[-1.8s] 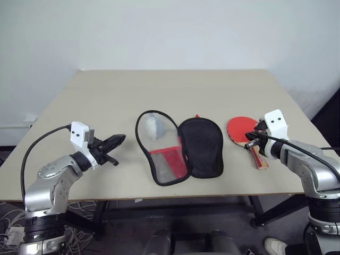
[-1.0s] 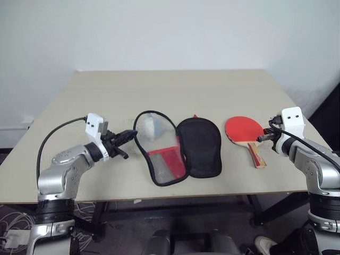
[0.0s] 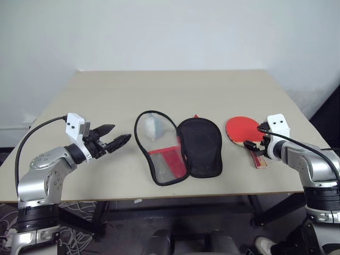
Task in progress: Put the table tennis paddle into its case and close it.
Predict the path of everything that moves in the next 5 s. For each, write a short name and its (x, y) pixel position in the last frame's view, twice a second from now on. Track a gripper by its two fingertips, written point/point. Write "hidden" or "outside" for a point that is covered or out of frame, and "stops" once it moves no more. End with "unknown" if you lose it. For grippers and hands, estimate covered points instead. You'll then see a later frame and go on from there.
red table tennis paddle: (245, 138) (245, 138) (221, 140) (197, 142) (197, 140) (200, 139) stops
red and black paddle case: (179, 148) (179, 148) (178, 148) (176, 148) (177, 147) (178, 146) (178, 146) (179, 145) (186, 142) (198, 144) (201, 144)
left gripper: (115, 125)/(131, 135) (116, 125)/(132, 135) (116, 126)/(132, 137) (115, 128)/(132, 138) (116, 129)/(132, 139) (113, 129)/(130, 139) (113, 136)/(125, 142) (133, 146)/(136, 149) (169, 148)/(172, 149) (184, 156)/(185, 158) (190, 164)/(193, 166)
right gripper: (243, 142)/(260, 130) (244, 154)/(256, 141) (223, 154)/(234, 144) (202, 155)/(212, 148) (201, 153)/(210, 146) (198, 145)/(211, 138) (204, 131)/(223, 123) (220, 124)/(239, 116) (218, 125)/(236, 117) (229, 125)/(247, 114) (226, 128)/(243, 117)

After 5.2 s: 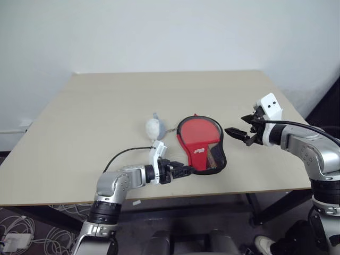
red table tennis paddle: (200, 140) (206, 142) (208, 142) (208, 142) (207, 144) (208, 153) (209, 162) (210, 170) (210, 174) (209, 173) (207, 173)
red and black paddle case: (201, 144) (207, 146) (209, 147) (210, 147) (209, 149) (210, 158) (210, 168) (211, 177) (210, 181) (209, 181) (208, 181)
blue and white plush zipper charm: (155, 128) (162, 129) (164, 129) (165, 129) (163, 130) (162, 131) (165, 134) (168, 137) (169, 138) (168, 138) (166, 139)
left gripper: (192, 167)/(195, 170) (200, 161)/(202, 163) (206, 157)/(209, 159) (205, 159)/(208, 159) (200, 168)/(202, 170) (200, 181)/(202, 183) (198, 192)/(201, 195) (197, 203)/(201, 207) (197, 208)/(202, 212) (200, 209)/(205, 215) (161, 166)/(169, 178)
right gripper: (224, 130)/(241, 118) (220, 130)/(236, 119) (215, 131)/(231, 120) (211, 132)/(228, 121) (210, 132)/(227, 121) (208, 132)/(224, 121) (206, 133)/(223, 121) (205, 133)/(221, 122) (204, 134)/(220, 122) stops

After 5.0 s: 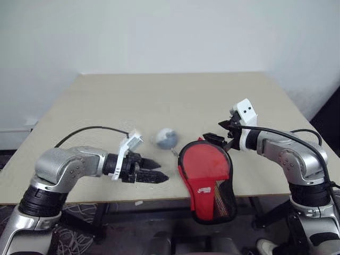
blue and white plush zipper charm: (166, 139) (164, 139) (163, 139) (163, 139) (163, 143) (163, 148) (166, 144) (169, 140) (172, 136) (186, 129) (201, 126)
left gripper: (161, 166)/(169, 178) (200, 155)/(207, 166) (203, 164)/(207, 170) (203, 172)/(206, 174) (203, 172)/(205, 174) (203, 172)/(205, 174) (202, 168)/(204, 171) (201, 164)/(203, 167) (200, 160)/(202, 163) stops
right gripper: (202, 135)/(218, 123) (206, 112)/(220, 99) (185, 118)/(198, 105) (163, 130)/(173, 117) (161, 140)/(171, 128) (162, 152)/(171, 138) (166, 147)/(172, 137) (170, 141)/(174, 134) (174, 134)/(176, 132) (186, 130)/(188, 127) (201, 127)/(203, 124)

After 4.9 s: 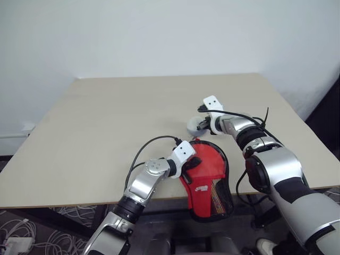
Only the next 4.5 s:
red table tennis paddle: (205, 173) (206, 173) (207, 174) (209, 174) (210, 174) stops
red and black paddle case: (205, 180) (206, 180) (207, 180) (209, 181) (210, 181) stops
blue and white plush zipper charm: (197, 126) (217, 123) (232, 132) (247, 142) (254, 159) (252, 178) (255, 194) (258, 210) (263, 227) (258, 241)
left gripper: (200, 159)/(202, 161) (201, 159)/(203, 161) (203, 159)/(205, 161) (204, 160)/(206, 162) (205, 160)/(207, 162) (205, 161)/(207, 163) (205, 162)/(208, 164) (206, 163)/(208, 165) stops
right gripper: (197, 128)/(198, 125) (221, 123)/(223, 121) (238, 131)/(238, 129) (254, 141)/(253, 139) (260, 159)/(260, 156) (259, 177)/(261, 171) (263, 193)/(264, 186) (268, 209)/(268, 201) (275, 225)/(273, 217) (271, 241)/(268, 231)

